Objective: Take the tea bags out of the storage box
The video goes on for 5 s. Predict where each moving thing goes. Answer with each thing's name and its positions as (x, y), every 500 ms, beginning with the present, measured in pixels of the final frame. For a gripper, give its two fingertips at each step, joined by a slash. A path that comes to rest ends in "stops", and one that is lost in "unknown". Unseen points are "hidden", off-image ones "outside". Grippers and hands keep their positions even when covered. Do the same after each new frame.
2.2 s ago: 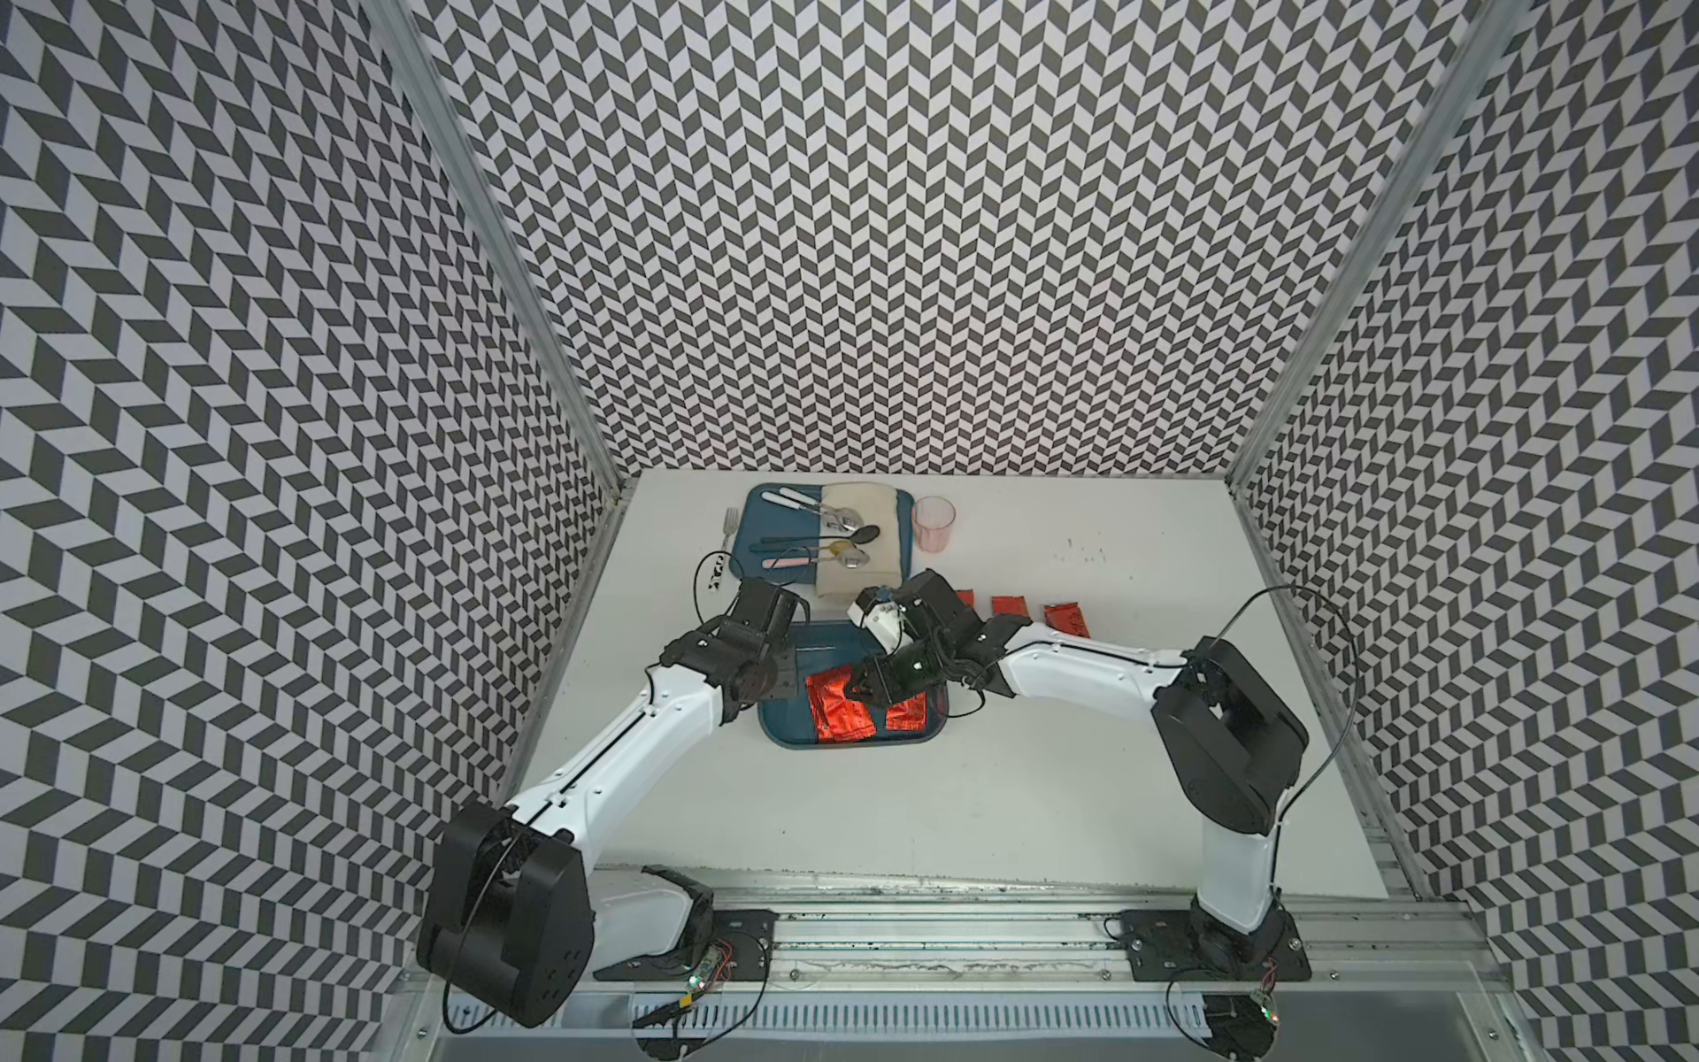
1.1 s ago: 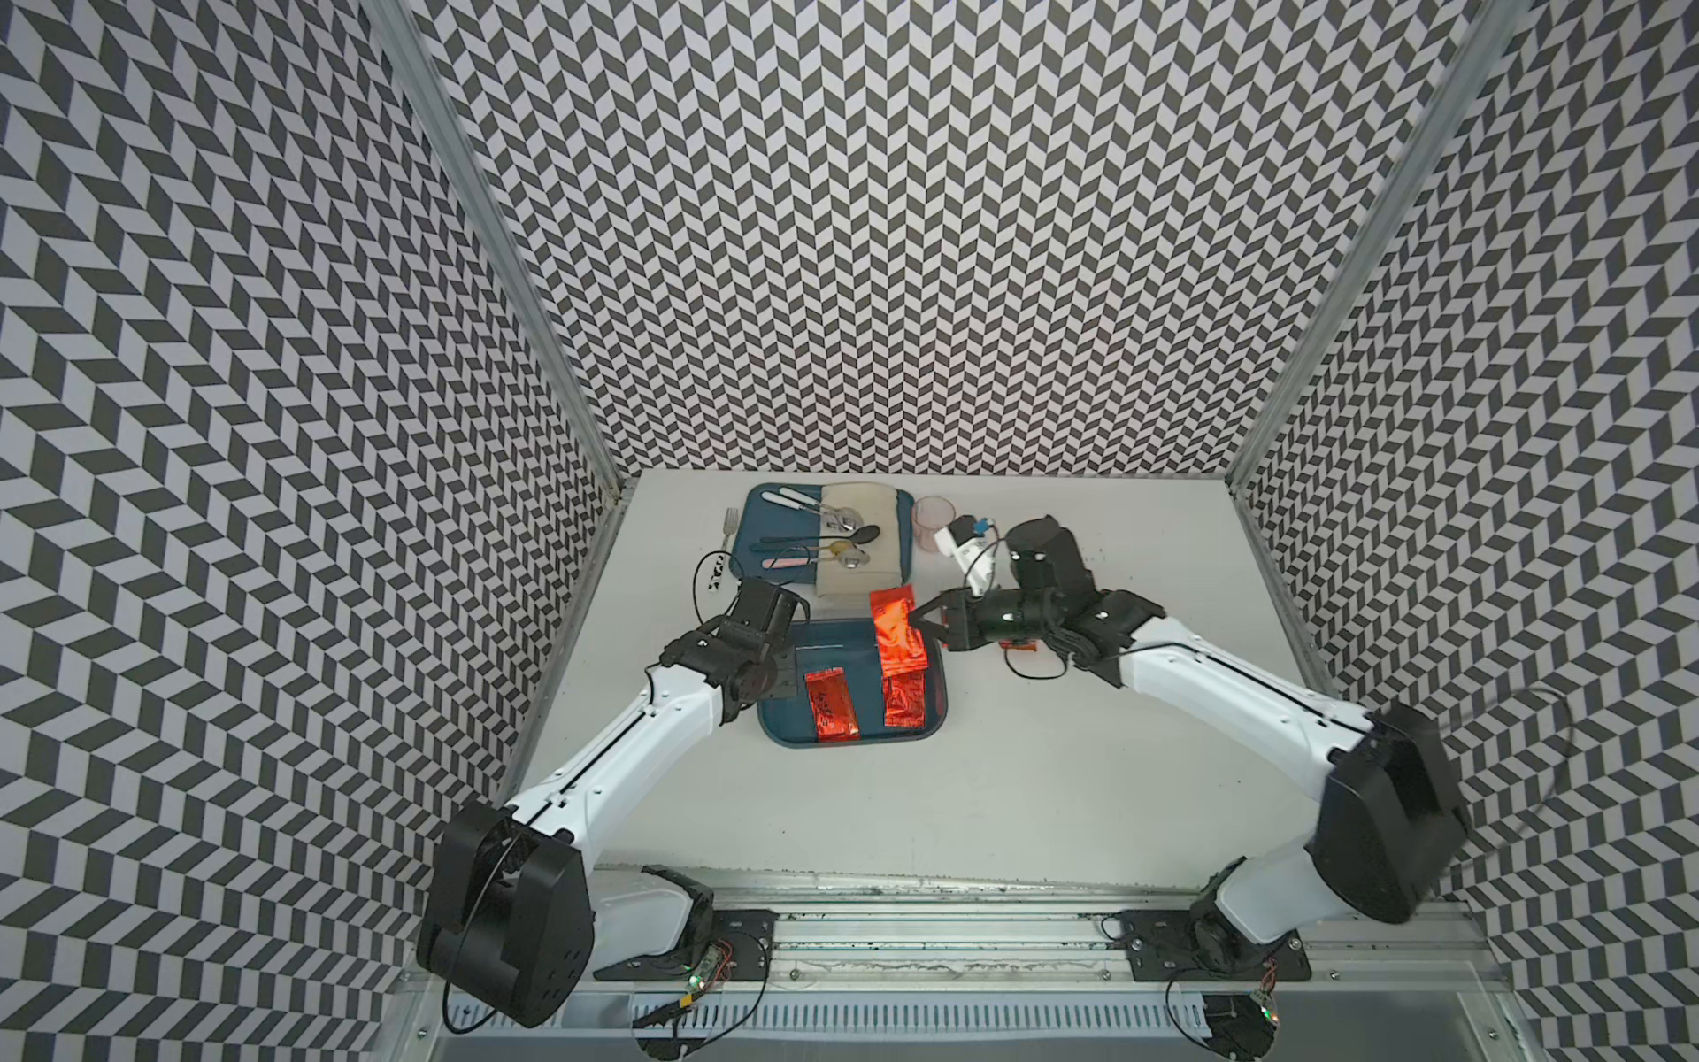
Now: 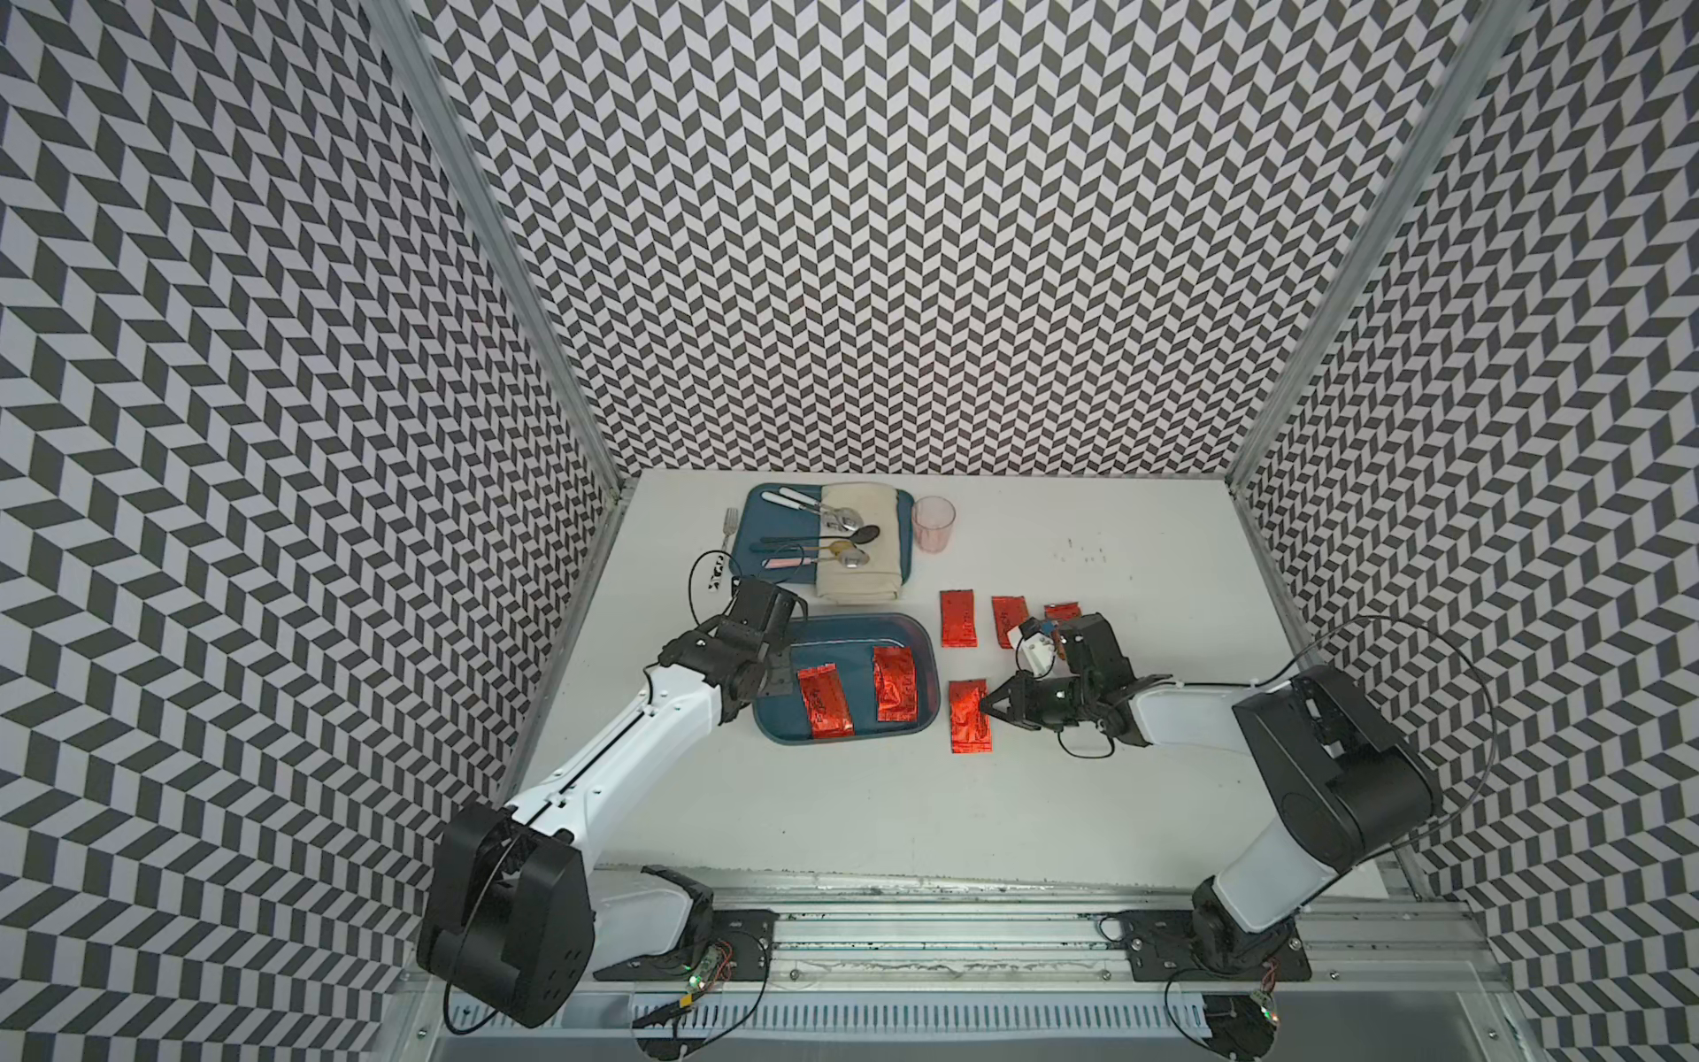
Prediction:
red tea bag: (895, 682) (895, 682) (895, 682) (897, 687) (897, 689) (895, 692) (901, 683) (959, 670) (1027, 689) (1027, 705) (1030, 717)
right gripper: (985, 709)/(985, 698) (976, 709)/(978, 698) (928, 658)/(928, 643) (888, 694)/(905, 682) (881, 701)/(906, 694) (884, 701)/(907, 698) (894, 692)/(907, 689) (951, 672)/(964, 668) (1019, 692)/(1033, 687) (1019, 712)/(1033, 709) (1011, 725)/(1041, 720)

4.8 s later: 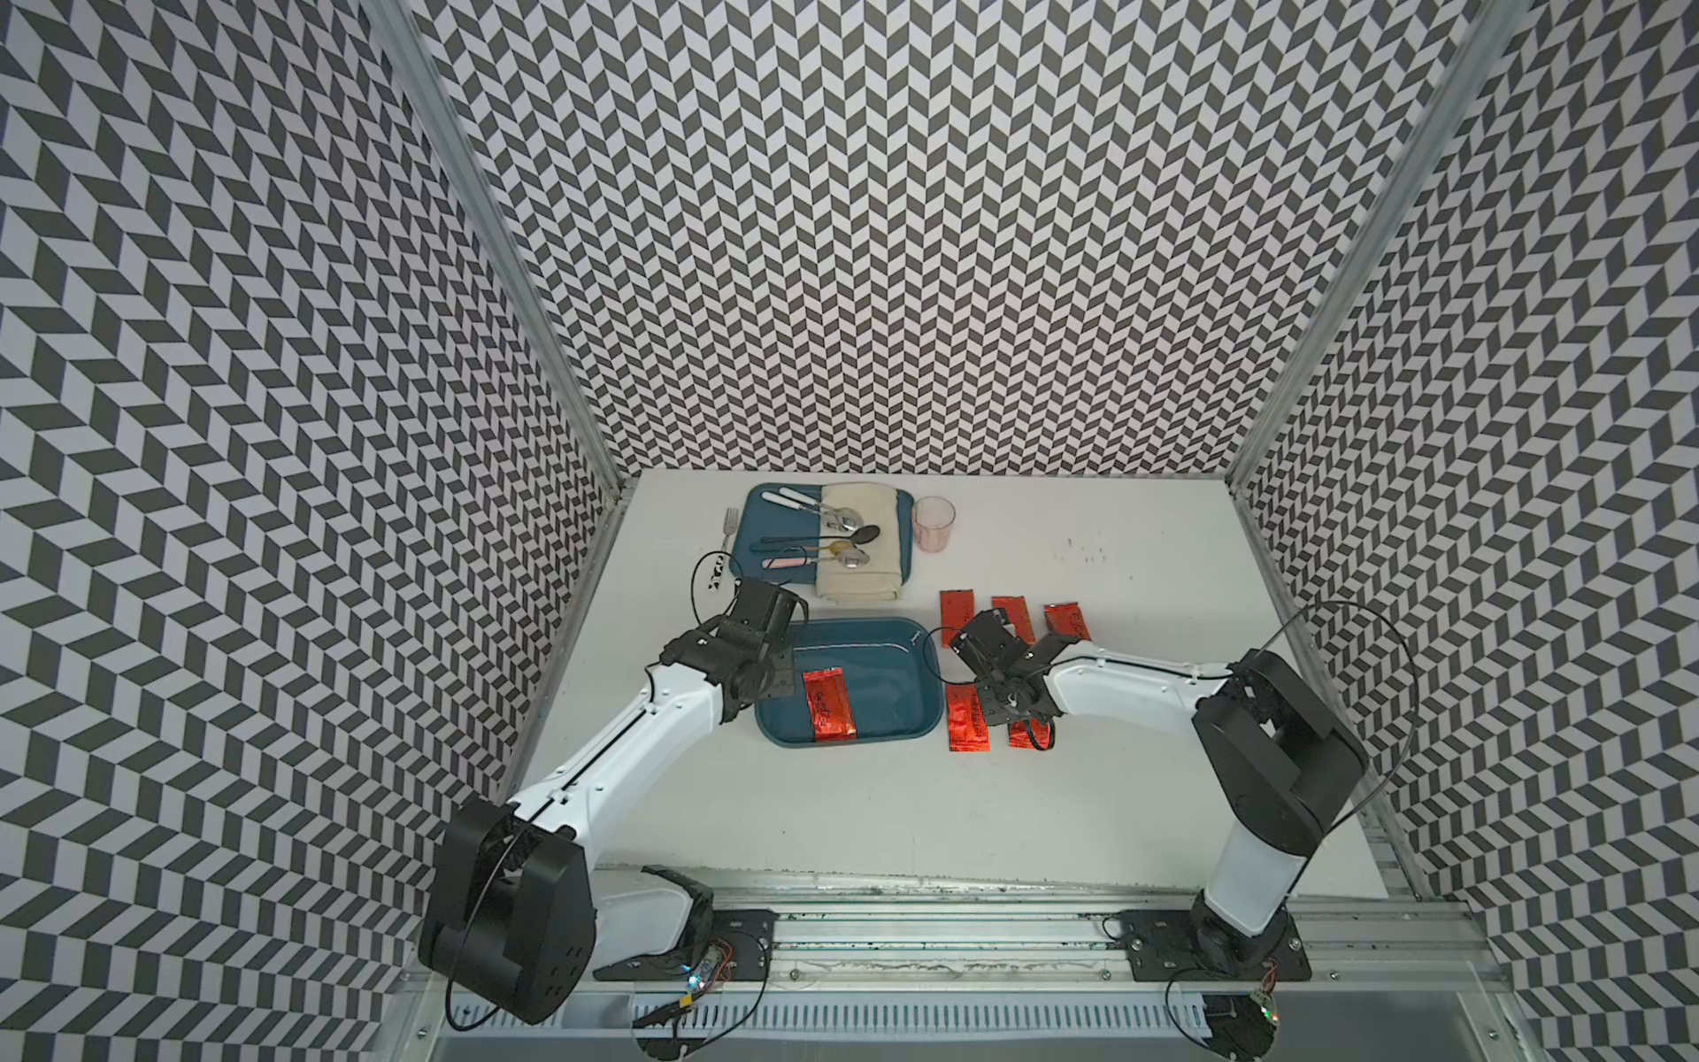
red tea bag: (828, 701) (828, 701) (828, 703) (825, 705) (821, 706) (823, 704) (842, 674) (979, 648) (1065, 653) (1063, 687) (1068, 690)
right gripper: (1019, 725)/(1033, 722) (970, 675)/(980, 661) (879, 676)/(874, 656) (838, 705)/(833, 684) (839, 706)/(834, 691) (842, 701)/(836, 690) (860, 672)/(857, 661) (994, 645)/(994, 635) (1077, 649)/(1077, 639) (1075, 681)/(1075, 671) (1079, 684)/(1079, 674)

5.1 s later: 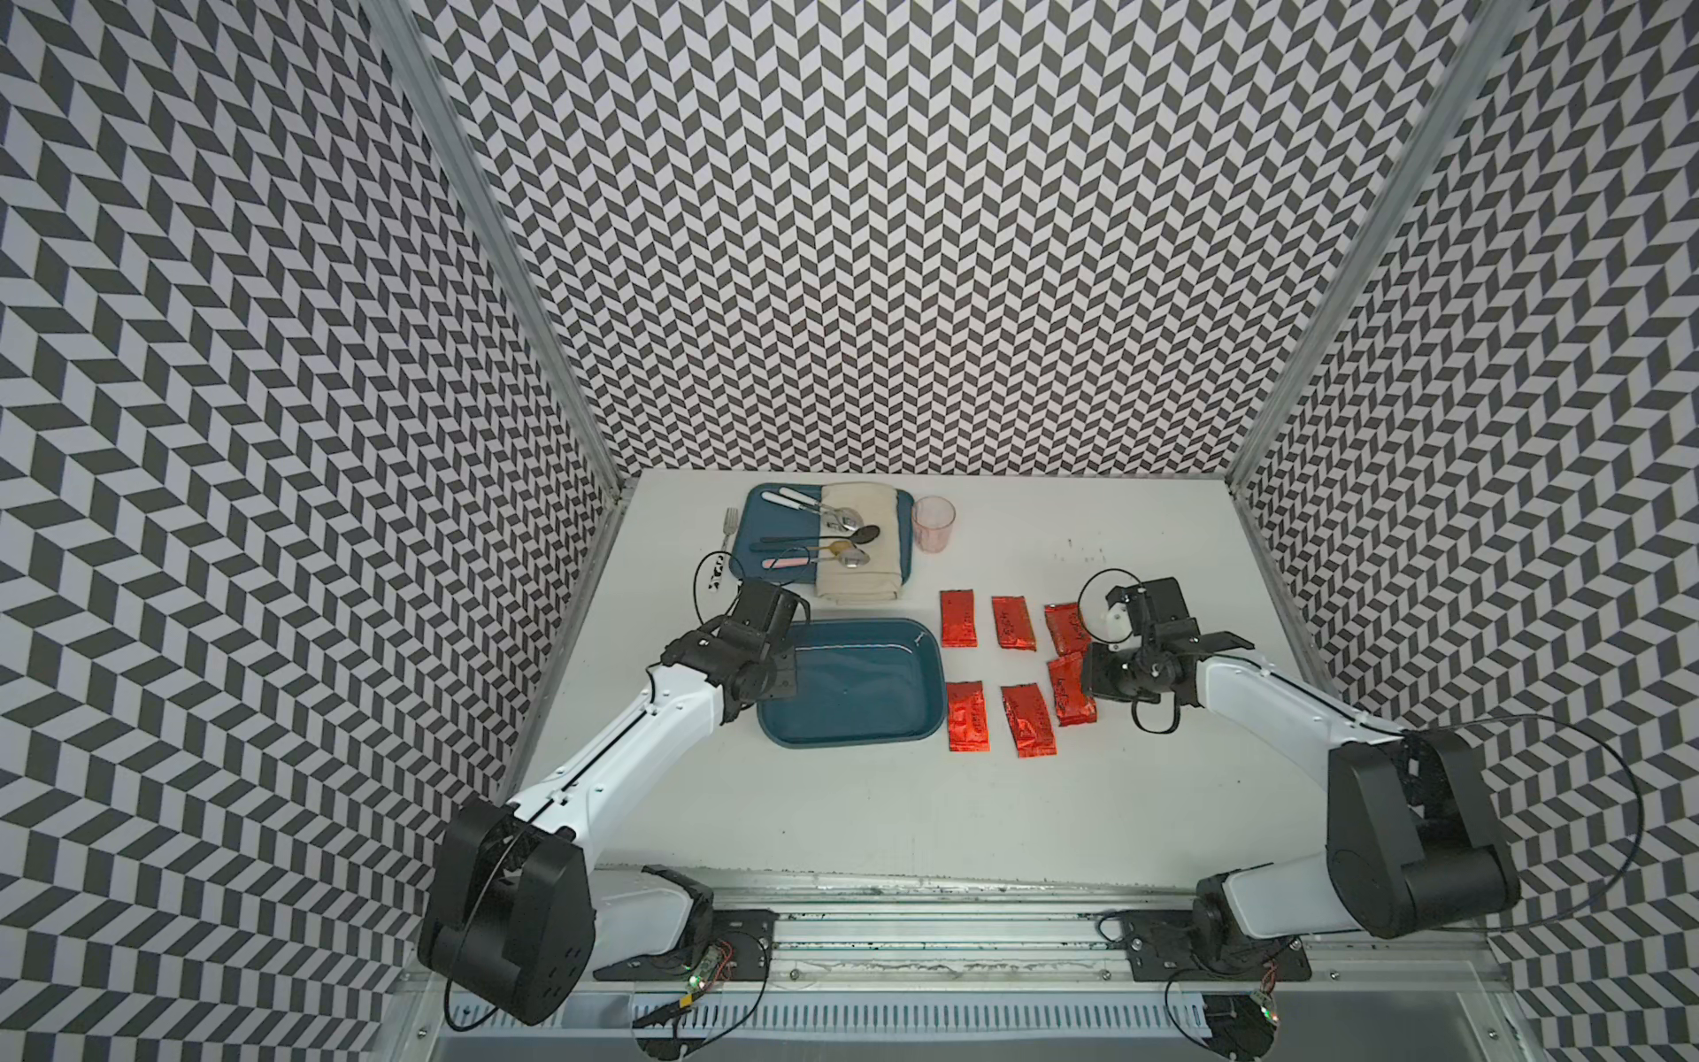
red tea bag: (1070, 690) (1075, 698) (1083, 714) stops
right gripper: (1080, 685)/(1080, 674) (1083, 696)/(1083, 685) (1086, 712)/(1086, 701) (1086, 717)/(1086, 698) (1092, 700)/(1092, 677) (1070, 707)/(1071, 683) (1056, 724)/(1057, 700) stops

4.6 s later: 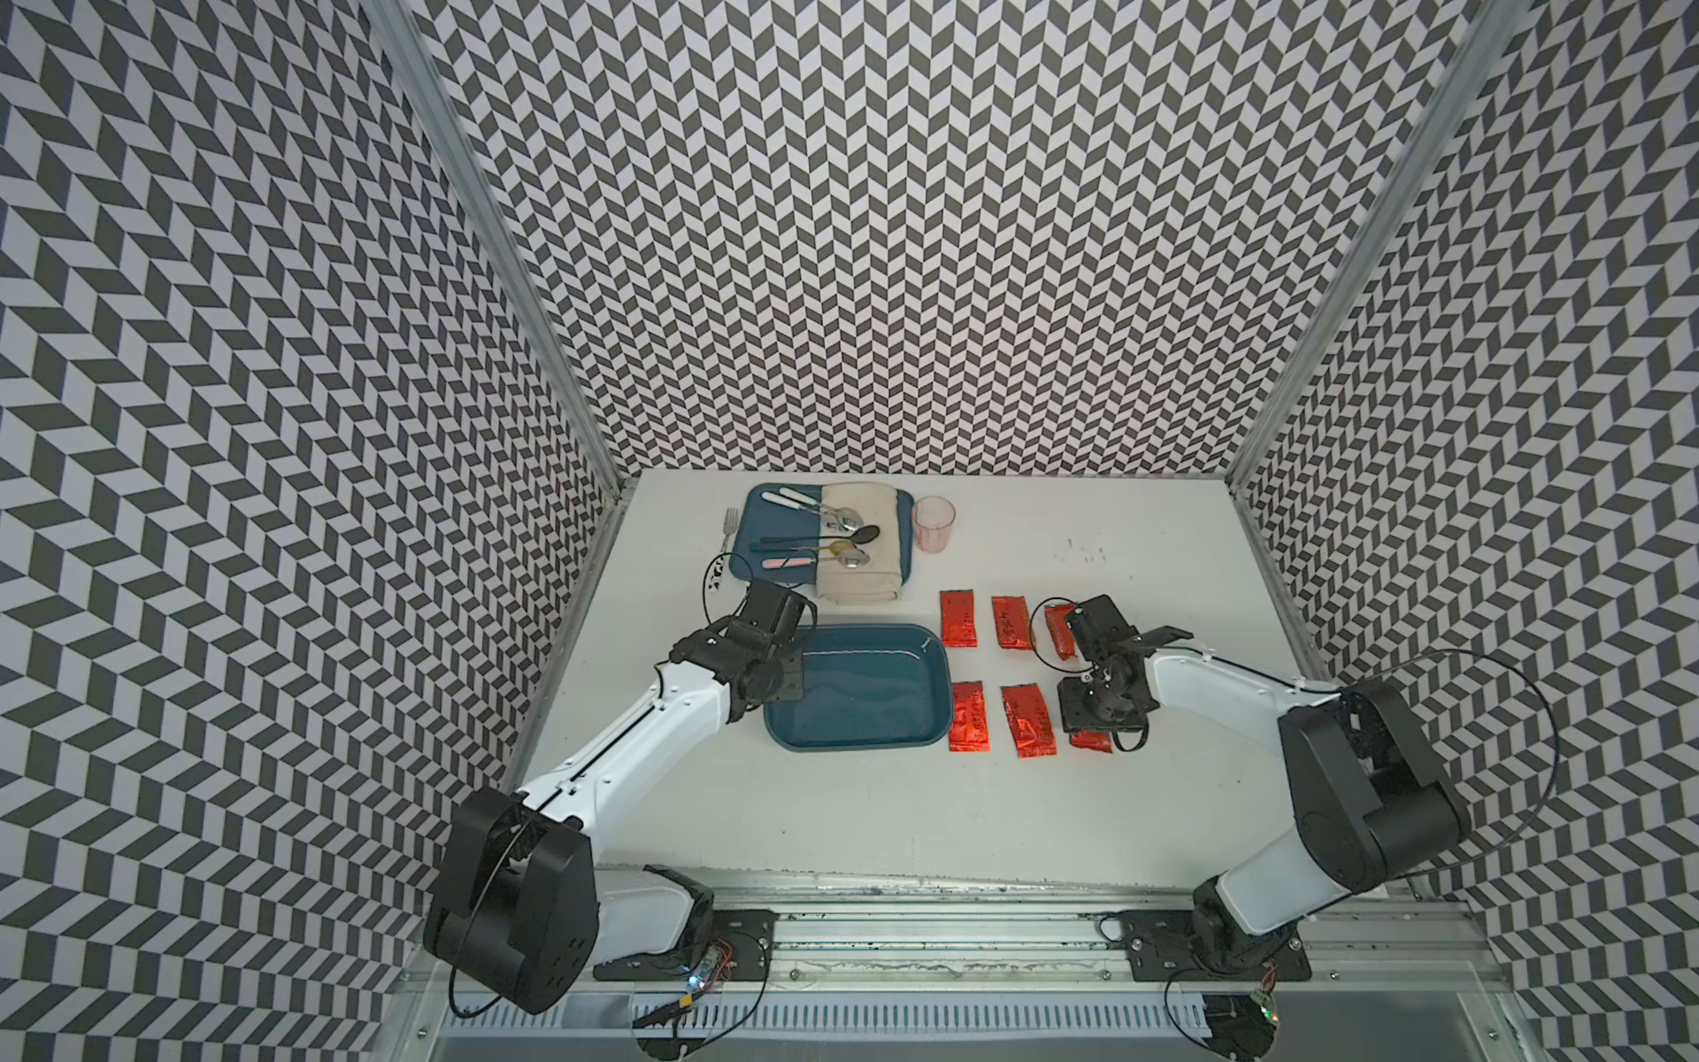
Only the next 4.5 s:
left gripper: (765, 696)/(778, 696) (765, 696)/(778, 696) (764, 699)/(777, 699) (762, 701)/(775, 701) (664, 637)/(735, 629) (657, 619)/(727, 615) (671, 609)/(737, 609) stops
right gripper: (1067, 730)/(1065, 706) (1061, 724)/(1058, 698) (1071, 685)/(1072, 654) (1081, 670)/(1086, 633) (1132, 626)/(1197, 606) (1146, 639)/(1224, 647) (1142, 633)/(1219, 642) (1136, 607)/(1213, 611) (1134, 592)/(1211, 595) (1134, 592)/(1211, 595)

